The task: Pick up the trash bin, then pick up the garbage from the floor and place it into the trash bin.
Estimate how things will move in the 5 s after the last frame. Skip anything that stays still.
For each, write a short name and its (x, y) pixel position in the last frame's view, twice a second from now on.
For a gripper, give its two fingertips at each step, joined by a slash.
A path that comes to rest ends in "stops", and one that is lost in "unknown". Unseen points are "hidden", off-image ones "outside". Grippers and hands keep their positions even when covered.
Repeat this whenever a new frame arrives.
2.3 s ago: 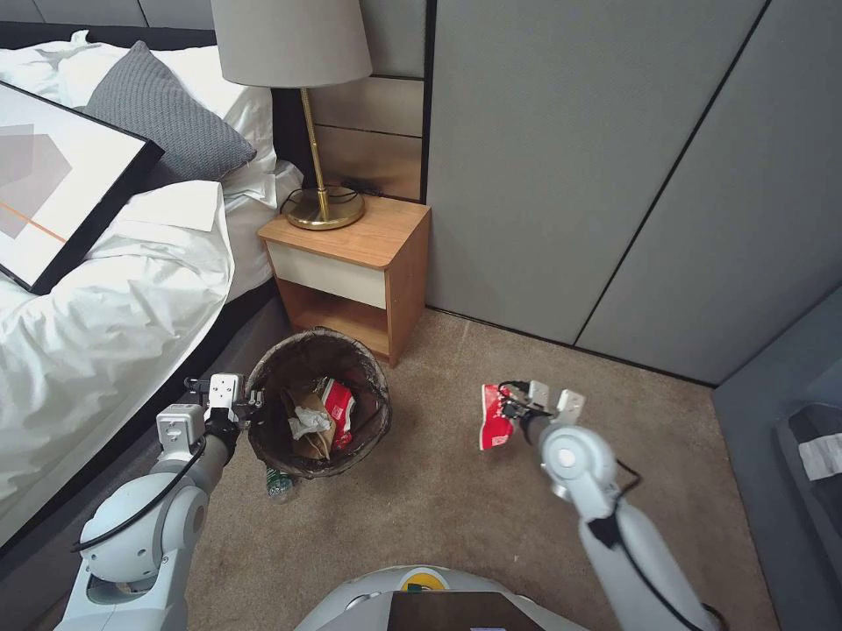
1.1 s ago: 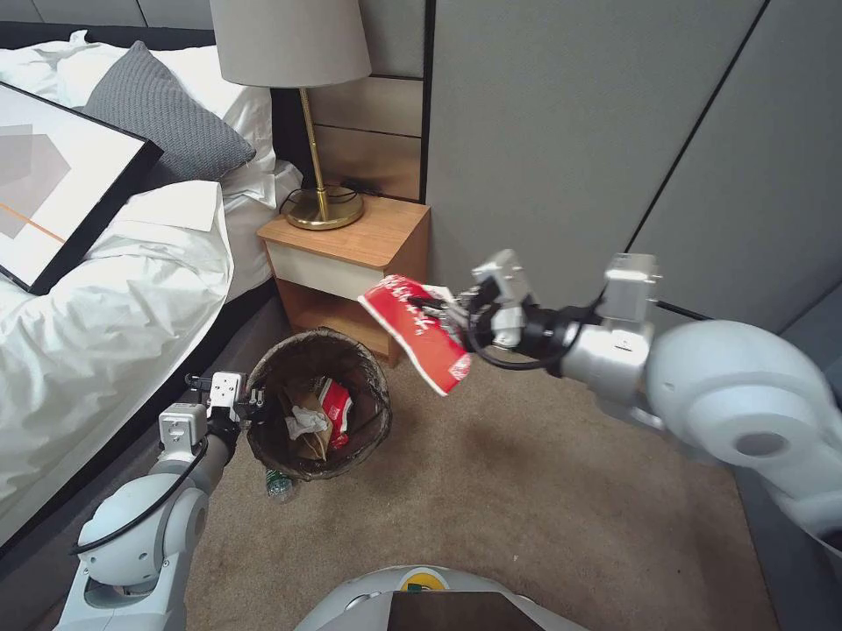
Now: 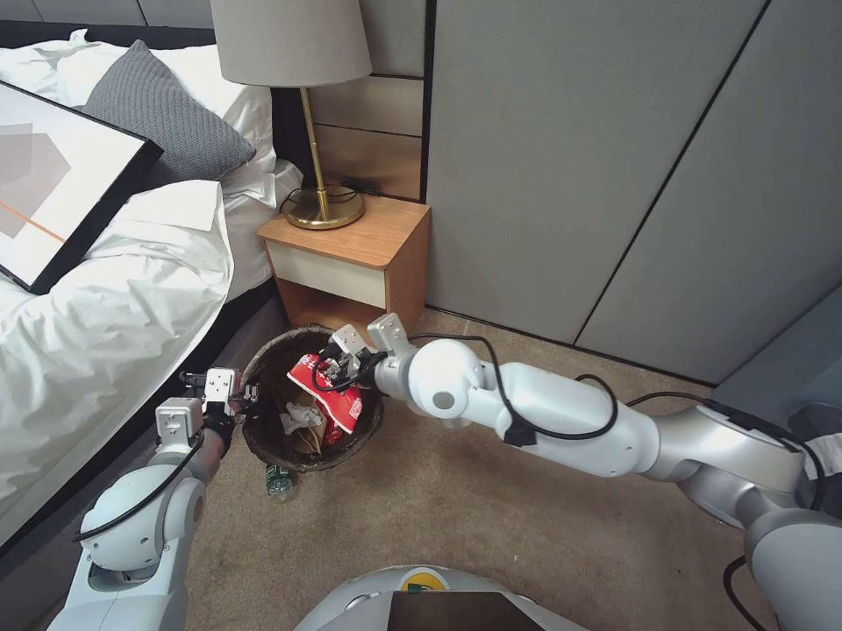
red and white snack bag: (326, 390) (307, 404) (311, 412) stops
yellow snack wrapper: hidden hidden hidden hidden hidden hidden hidden hidden hidden (172, 627) (193, 620)
robot's right gripper: (319, 367)/(319, 367) (292, 381)/(292, 381) (301, 374)/(295, 378) (305, 362)/(275, 381) (315, 327)/(262, 359) (419, 237)/(367, 257) (605, 237)/(545, 241) (726, 293)/(645, 285) (760, 345)/(668, 328) (732, 338)/(647, 324) (713, 336)/(632, 324)

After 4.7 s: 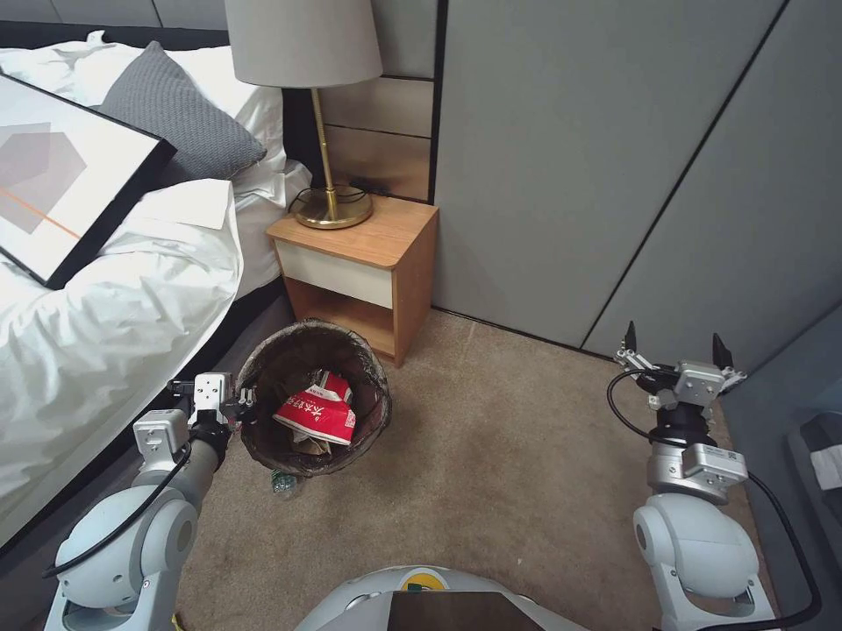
clear plastic bottle with green label: (286, 469) hidden (392, 427) (427, 430) (481, 439) (502, 445) stops
yellow snack wrapper: (172, 627) (207, 615) (256, 570) (307, 531) (354, 505) (372, 497) stops
robot's right gripper: (717, 337)/(635, 324) (711, 336)/(630, 324) (700, 339)/(622, 327) (695, 342)/(619, 330) (697, 343)/(621, 331) (672, 339)/(603, 327) (579, 330)/(533, 320) (499, 358)/(461, 345) (490, 372)/(452, 360) (492, 388)/(454, 375) (504, 406)/(466, 392)

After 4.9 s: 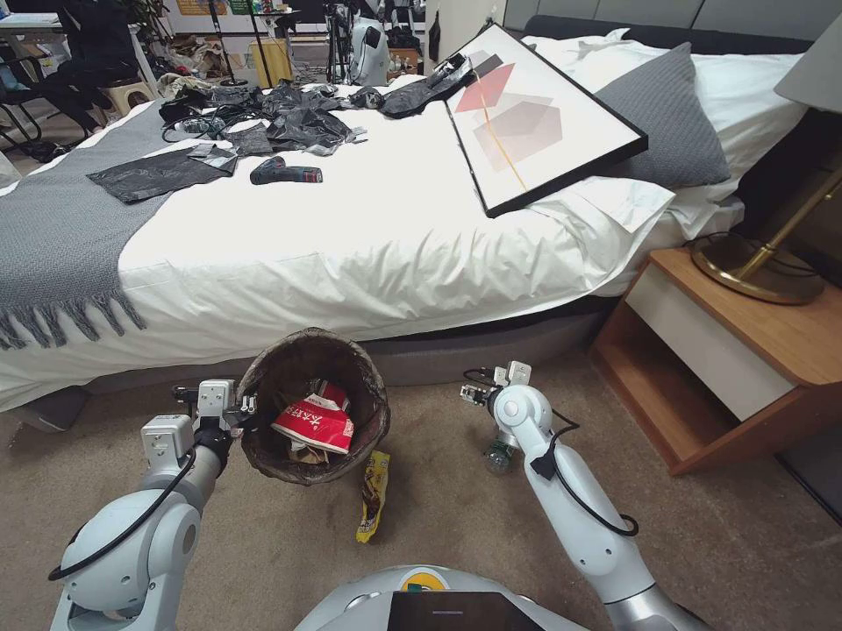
clear plastic bottle with green label: (504, 446) (504, 446) (504, 446) (504, 446) (504, 446) (507, 438) (522, 401) (537, 363) (520, 308) (435, 279) (363, 307)
robot's right gripper: (502, 402)/(464, 389) (511, 416)/(472, 402) (520, 429)/(482, 415) (526, 438)/(488, 424) (522, 453)/(489, 440) (518, 452)/(497, 444) (521, 438)/(509, 433) (547, 386)/(534, 382) (524, 287)/(510, 288) (431, 265)/(417, 272) (349, 300)/(334, 309)

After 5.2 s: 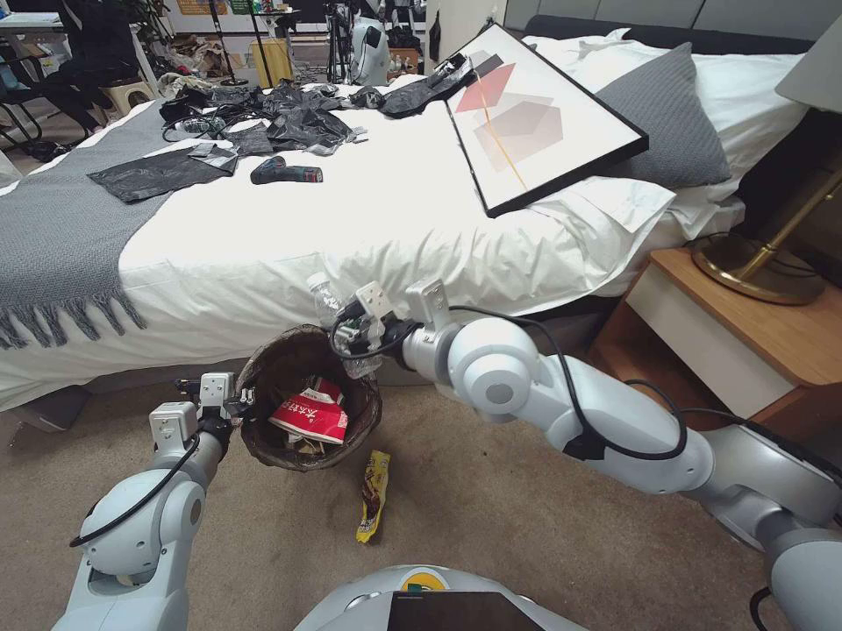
clear plastic bottle with green label: (343, 327) (315, 369) (309, 392) (311, 400) (313, 409) (315, 415) stops
yellow snack wrapper: (374, 496) (374, 496) (374, 496) (374, 496) (374, 496) (374, 496) (374, 496) (374, 496) (374, 496) (377, 495) (393, 493)
robot's right gripper: (338, 320)/(324, 329) (307, 369)/(292, 379) (305, 386)/(291, 395) (321, 376)/(283, 399) (323, 365)/(275, 393) (378, 285)/(329, 303) (510, 244)/(460, 252) (595, 289)/(537, 291) (601, 357)/(544, 352) (592, 353)/(536, 351) (594, 350)/(539, 348)

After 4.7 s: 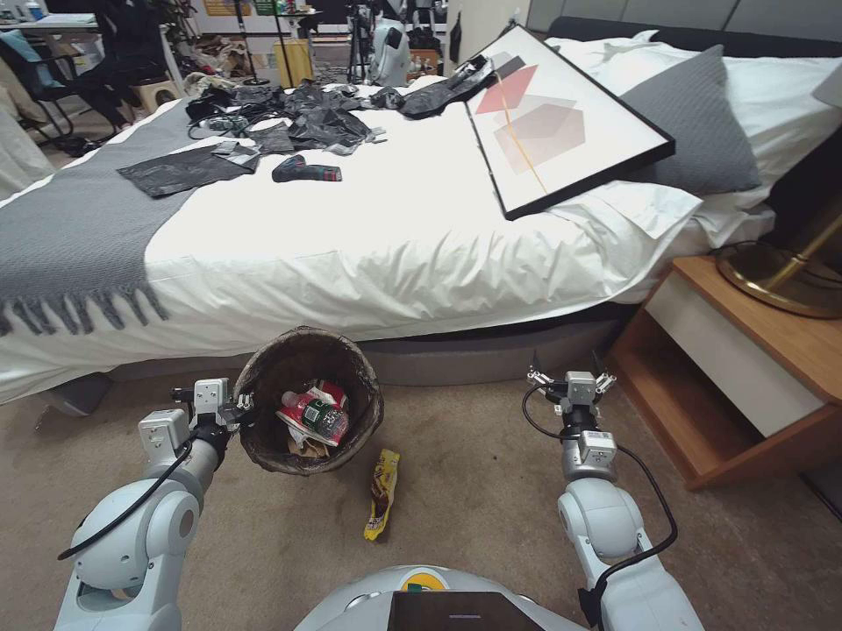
yellow snack wrapper: (383, 494) (399, 492) (406, 491) (407, 490) stops
robot's right gripper: (592, 351)/(537, 349) (594, 350)/(538, 349) (592, 353)/(537, 351) (550, 356)/(501, 353) (471, 368)/(431, 371) (439, 399)/(399, 399) (434, 420)/(394, 417) (447, 443)/(408, 438) (441, 454)/(402, 451) (437, 467)/(398, 464) (437, 472)/(411, 471)

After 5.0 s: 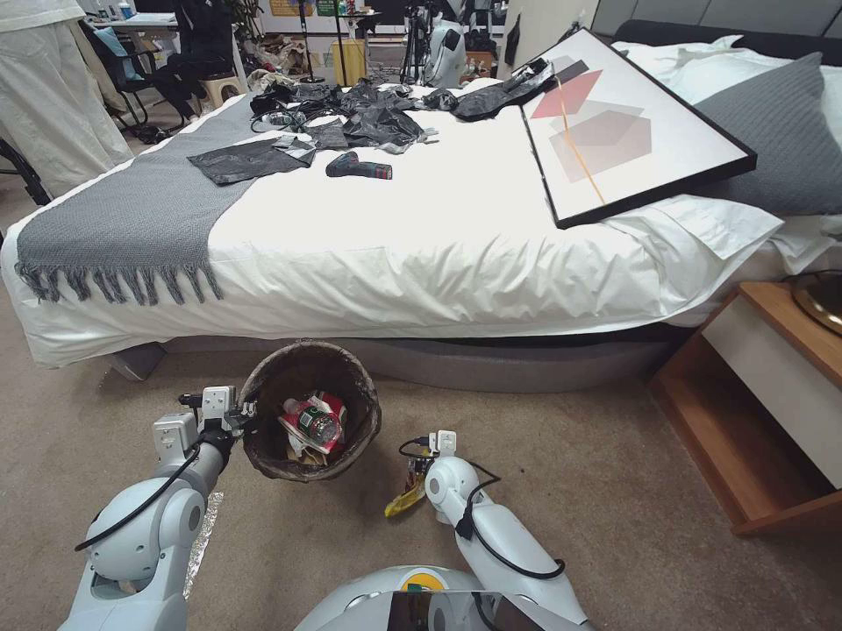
clear plastic bottle with green label: (313, 422) (304, 415) (304, 413) (305, 410) (303, 408) (301, 407) (298, 406) (296, 408) (293, 411) stops
yellow snack wrapper: (412, 488) (409, 484) (409, 478) (412, 467) (433, 430) (465, 382) (441, 345) (387, 347) (338, 370) (299, 390) (300, 396)
robot's right gripper: (437, 472)/(411, 471) (430, 472)/(417, 471) (421, 469)/(421, 469) (430, 463)/(430, 463) (457, 410)/(457, 410) (495, 357)/(495, 357) (465, 295)/(464, 295) (368, 286)/(368, 286) (325, 322)/(325, 322) (309, 358)/(308, 358) (314, 361)/(311, 362)

